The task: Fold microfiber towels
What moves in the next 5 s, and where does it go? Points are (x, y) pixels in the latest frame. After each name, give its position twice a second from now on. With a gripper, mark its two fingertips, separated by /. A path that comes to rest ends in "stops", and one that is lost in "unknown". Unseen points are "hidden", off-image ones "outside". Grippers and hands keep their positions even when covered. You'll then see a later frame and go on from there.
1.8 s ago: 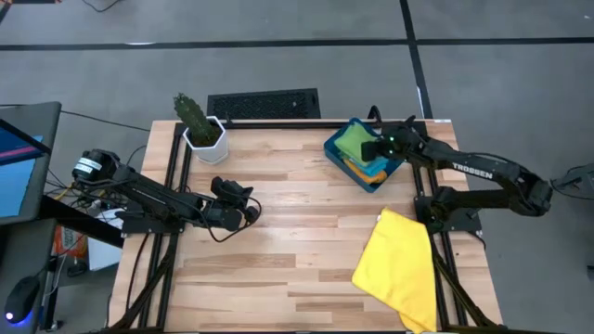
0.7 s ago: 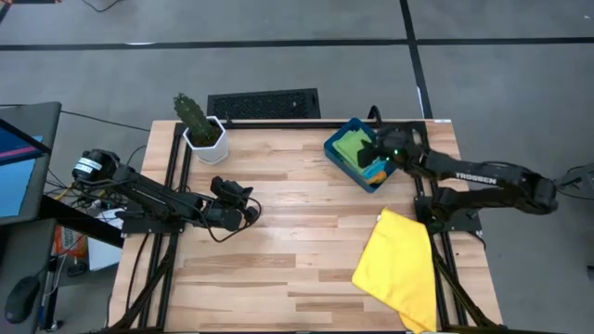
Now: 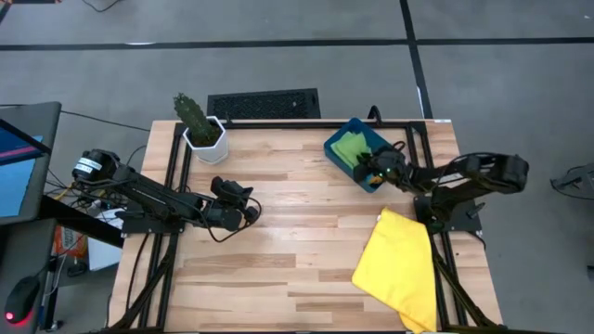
yellow microfiber towel: (400, 267) (400, 267) (400, 267) (400, 267) (400, 267) (400, 267) (397, 265) (381, 262) (364, 259) stops
robot's left gripper: (253, 189)/(253, 189) (266, 196)/(266, 196) (319, 230)/(319, 237) (359, 266)/(354, 278) (360, 273)/(355, 284) (353, 270)/(353, 271) (351, 264)/(351, 264) (331, 255)/(331, 255) (296, 248)/(296, 248) (296, 245)/(296, 245) (307, 235)/(307, 235)
robot's right gripper: (357, 158)/(362, 155) (357, 156)/(361, 152) (382, 180)/(386, 175) (384, 179)/(388, 174) (385, 177)/(389, 172) (384, 175)/(388, 170) (397, 191)/(402, 186) (387, 204)/(391, 198) (358, 209)/(361, 197) (355, 203)/(355, 192) (354, 202)/(353, 199)

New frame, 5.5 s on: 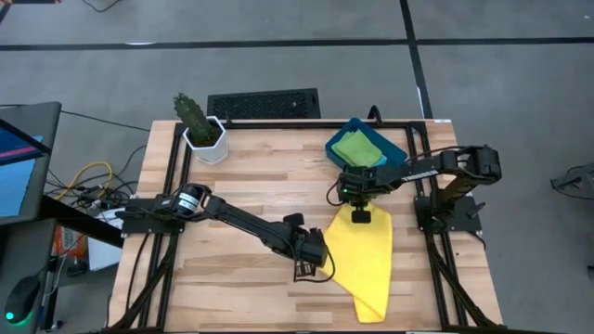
yellow microfiber towel: (361, 257) (361, 257) (360, 257) (356, 255) (341, 248) (321, 222) (295, 171) (284, 148) (284, 192) (285, 208) (286, 211)
robot's left gripper: (304, 243)/(305, 246) (310, 245)/(317, 259) (308, 248)/(316, 259) (310, 256)/(310, 256) (294, 238)/(294, 238) (285, 215)/(285, 215) (259, 150)/(259, 150) (243, 135)/(243, 135) (257, 227)/(257, 227) (264, 257)/(264, 257) (252, 223)/(252, 223)
robot's right gripper: (352, 201)/(351, 199) (352, 201)/(352, 199) (352, 201)/(352, 199) (351, 201)/(351, 199) (345, 196)/(345, 194) (338, 171)/(338, 171) (331, 128)/(332, 127) (332, 127)/(332, 126) (335, 193)/(335, 192) (332, 218)/(333, 217) (322, 187)/(322, 186)

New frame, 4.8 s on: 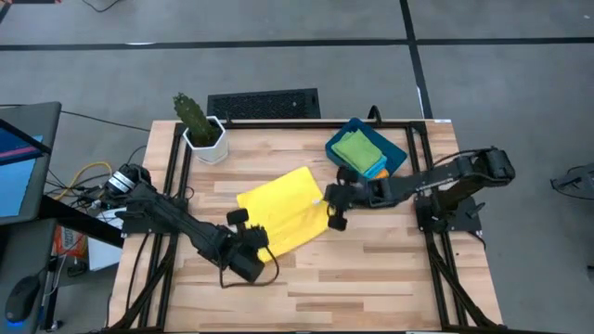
robot's left gripper: (259, 242)/(259, 242) (248, 217)/(248, 217) (245, 212)/(245, 212) (240, 210)/(240, 210) (242, 206)/(242, 206) (238, 207)/(238, 207) (238, 201)/(240, 205) (237, 193)/(241, 203) (237, 192)/(241, 203) (236, 192)/(240, 203) (241, 194)/(243, 205)
robot's right gripper: (324, 201)/(324, 200) (319, 180)/(319, 179) (317, 172)/(317, 171) (314, 174)/(314, 173) (313, 168)/(314, 166) (315, 165)/(315, 162) (314, 164)/(315, 161) (297, 173)/(298, 166) (297, 169)/(296, 160) (315, 191)/(314, 184) (325, 224)/(325, 220)

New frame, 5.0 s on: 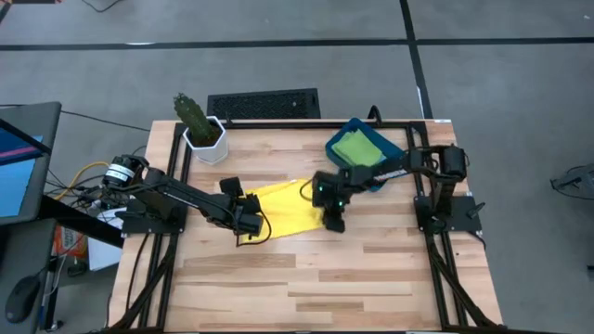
yellow microfiber towel: (281, 210) (291, 223) (293, 223) (293, 223) (293, 223) (293, 223) (296, 220) stops
robot's left gripper: (241, 194)/(243, 205) (247, 202)/(249, 214) (265, 213)/(268, 225) (261, 218)/(264, 230) stops
robot's right gripper: (325, 224)/(325, 220) (332, 242)/(331, 237) (318, 195)/(317, 186) (322, 198)/(321, 190) (322, 201)/(321, 192) (322, 203)/(321, 198) (323, 199)/(322, 198) (325, 193)/(325, 191) (324, 195)/(323, 188) (324, 196)/(323, 189) (324, 188)/(324, 188)

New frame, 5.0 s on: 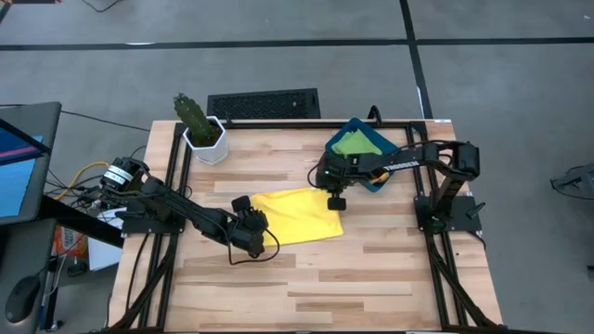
yellow microfiber towel: (297, 216) (300, 212) (304, 208) (307, 205) (307, 204) (307, 204) (307, 204) (306, 205) (305, 211) (303, 220) (300, 222)
robot's left gripper: (261, 216)/(265, 228) (260, 217)/(264, 228) (259, 217)/(263, 228) (266, 212)/(271, 223) (280, 215)/(284, 226) (278, 226)/(278, 226) (277, 232)/(277, 233) (279, 235)/(279, 235) (272, 241)/(272, 241) (267, 255)/(267, 255) (270, 246)/(270, 246)
robot's right gripper: (324, 188)/(324, 188) (331, 182)/(331, 181) (338, 180)/(339, 177) (340, 169)/(342, 162) (336, 192)/(336, 187) (344, 202)/(344, 201) (348, 211)/(348, 210) (349, 214)/(349, 213) (348, 225)/(348, 224) (344, 238)/(344, 236) (341, 245)/(340, 238)

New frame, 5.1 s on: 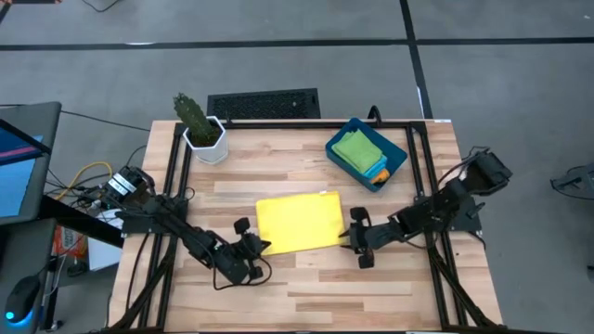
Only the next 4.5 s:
yellow microfiber towel: (300, 223) (299, 222) (295, 222) (283, 221) (275, 222) (266, 223) (263, 223) (269, 224) (271, 228) (262, 232)
robot's left gripper: (271, 244)/(271, 244) (271, 241)/(271, 242) (271, 240)/(271, 241) (271, 237)/(272, 238) (268, 239)/(269, 240) (243, 234)/(244, 235) (246, 234)/(247, 235) (256, 232)/(256, 233) (271, 237)/(271, 237) (248, 238)/(248, 238)
robot's right gripper: (340, 246)/(338, 237) (340, 243)/(340, 238) (334, 236)/(334, 234) (308, 234)/(308, 232) (287, 238)/(287, 236) (276, 229)/(275, 228) (270, 230)/(269, 229) (263, 228)/(262, 227) stops

